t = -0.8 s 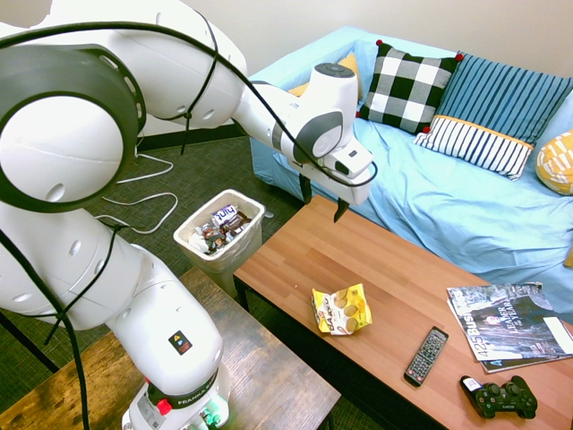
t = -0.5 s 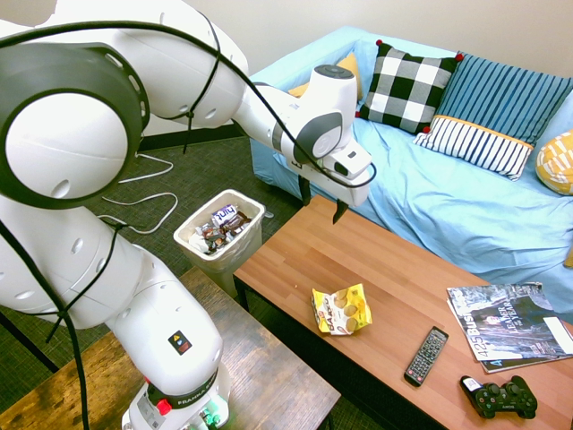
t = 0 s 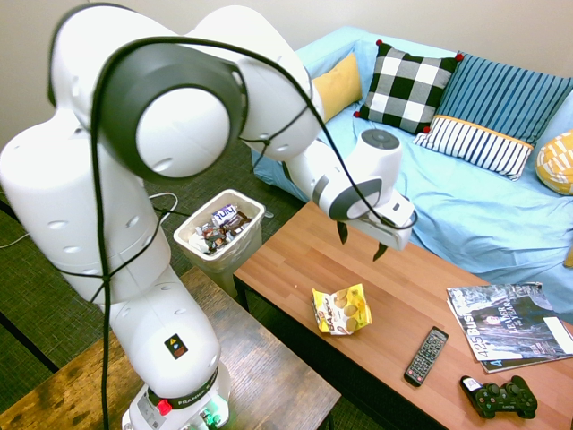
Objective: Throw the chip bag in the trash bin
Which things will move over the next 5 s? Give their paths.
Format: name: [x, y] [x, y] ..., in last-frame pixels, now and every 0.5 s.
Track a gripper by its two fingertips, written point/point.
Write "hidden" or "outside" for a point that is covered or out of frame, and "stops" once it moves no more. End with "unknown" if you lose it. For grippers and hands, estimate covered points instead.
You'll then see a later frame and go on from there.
yellow chip bag: [341, 310] [341, 310] [341, 310] [341, 310] [341, 310] [341, 310] [341, 307] [341, 304] [332, 284] [309, 241] [284, 210]
gripper: [375, 257]/[347, 241] [382, 277]/[354, 261] [381, 297]/[354, 284] [377, 312]/[351, 297] [372, 317]/[347, 301] [367, 318]/[343, 302] [362, 315]/[345, 303] [356, 311]/[351, 307] [362, 286]/[362, 286] [346, 227]/[346, 227] [298, 197]/[298, 197]

